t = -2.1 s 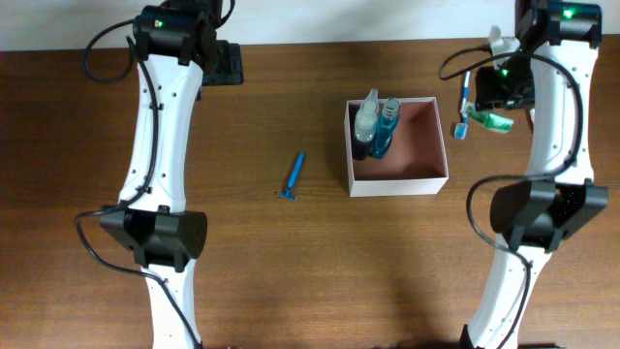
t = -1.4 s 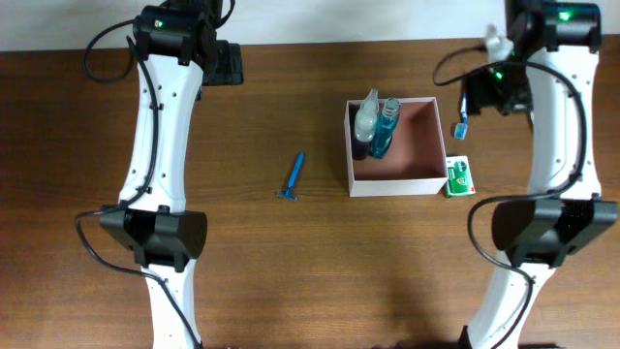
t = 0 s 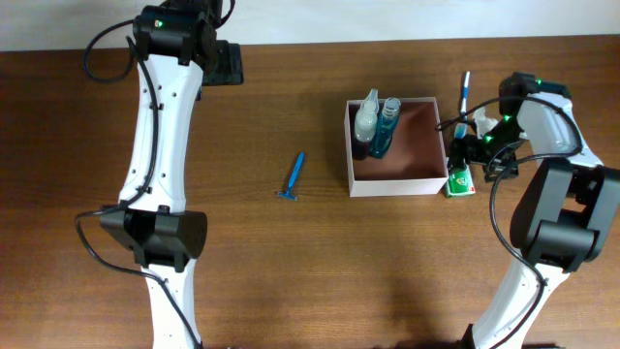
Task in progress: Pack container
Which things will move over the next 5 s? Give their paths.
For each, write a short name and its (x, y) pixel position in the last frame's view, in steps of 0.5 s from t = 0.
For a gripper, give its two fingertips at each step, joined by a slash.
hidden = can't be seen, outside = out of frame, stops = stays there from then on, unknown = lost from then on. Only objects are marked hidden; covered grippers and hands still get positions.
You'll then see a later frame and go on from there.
green soap box: (459, 176) (462, 176) (469, 175) (474, 174) (474, 174) (476, 174) (478, 174) (480, 174) (484, 167) (493, 152) (471, 125)
robot's right gripper: (448, 175)/(482, 180) (449, 178)/(484, 182) (455, 175)/(491, 177) (461, 175)/(490, 176) (461, 174)/(490, 177) (463, 176)/(492, 178) (465, 173)/(492, 175) (467, 174)/(489, 176) (468, 179)/(487, 180) (478, 148)/(497, 150) (445, 118)/(465, 119)

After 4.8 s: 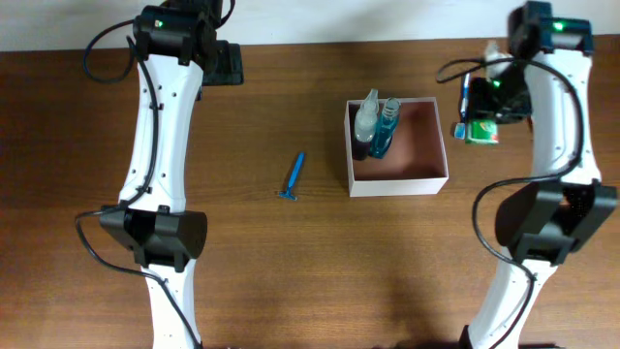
green soap box: (481, 126) (455, 123) (440, 122) (432, 128) (423, 128) (417, 134) stops
robot's right gripper: (466, 121)/(486, 122) (438, 119)/(457, 119) (424, 119)/(444, 119) (417, 124)/(436, 124) (409, 123)/(431, 122) (408, 123)/(432, 122) (434, 104)/(464, 104) (529, 100)/(582, 111) (564, 84)/(618, 89) (543, 90)/(592, 89) (527, 126)/(569, 124)

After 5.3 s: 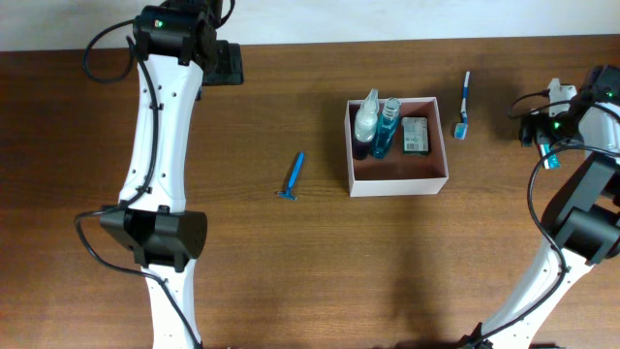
toothpaste tube: (543, 138) (543, 138) (542, 139) (541, 139) (505, 120) (462, 106) (427, 129) (392, 153) stops
robot's right gripper: (521, 137)/(562, 136) (528, 139)/(546, 138) (532, 140)/(540, 140) (535, 142)/(538, 143) (530, 99)/(534, 99) (449, 106)/(453, 107) (429, 110)/(432, 110) (421, 109)/(439, 109) (450, 89)/(490, 93) (479, 100)/(523, 105) (474, 90)/(515, 96)

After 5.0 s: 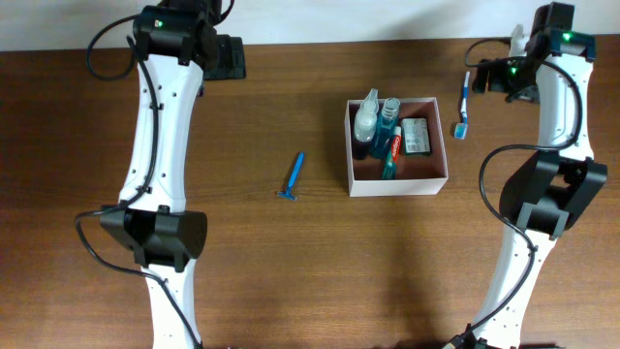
blue and white toothbrush: (463, 106) (463, 106) (463, 106) (464, 106) (465, 108) (475, 110) (487, 98) (474, 91) (447, 124) (432, 127) (418, 131)
robot's right gripper: (474, 90)/(515, 96) (455, 75)/(495, 79) (452, 90)/(482, 93) (452, 104)/(480, 107) (465, 105)/(472, 105) (470, 114)/(470, 114) (491, 87)/(491, 87) (467, 61)/(467, 61) (440, 128)/(440, 128) (430, 134)/(430, 134) (422, 126)/(422, 126)

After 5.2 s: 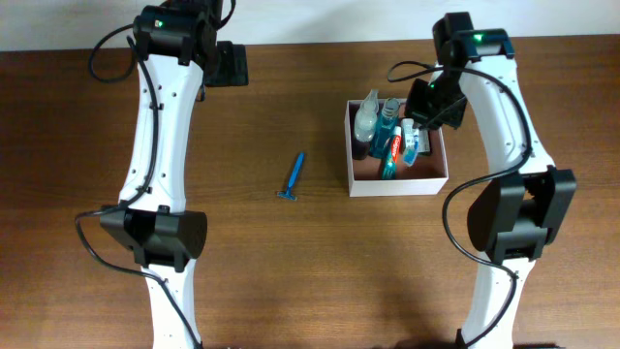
blue and white toothbrush: (412, 132) (405, 141) (398, 148) (392, 148) stops
robot's left gripper: (183, 79)/(234, 76) (183, 80)/(234, 77) (183, 80)/(234, 78) (183, 80)/(234, 78) (184, 86)/(235, 84) (222, 93)/(271, 99) (243, 131)/(288, 138) (275, 158)/(316, 170) (266, 171)/(306, 182) (271, 166)/(308, 179) (273, 172)/(306, 183)
robot's right gripper: (415, 127)/(415, 127) (413, 127)/(413, 127) (413, 126)/(417, 128) (426, 111)/(443, 121) (591, 98)/outside outside outside stops

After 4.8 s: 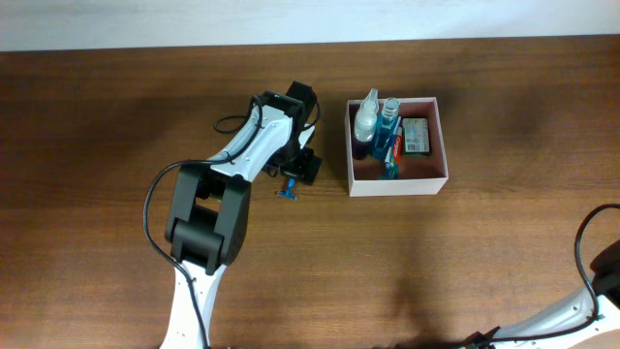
blue razor: (293, 176) (292, 176) (289, 175) hidden hidden hidden (414, 155) stops
robot's left gripper: (271, 173)/(307, 185) (280, 175)/(298, 181) (287, 181)/(289, 182) (298, 116)/(301, 117) (353, 69)/(356, 70) (414, 104)/(417, 106) (409, 125)/(417, 130) (384, 116)/(424, 141) (263, 44)/(323, 63) (258, 49)/(318, 69) (258, 45)/(314, 73)

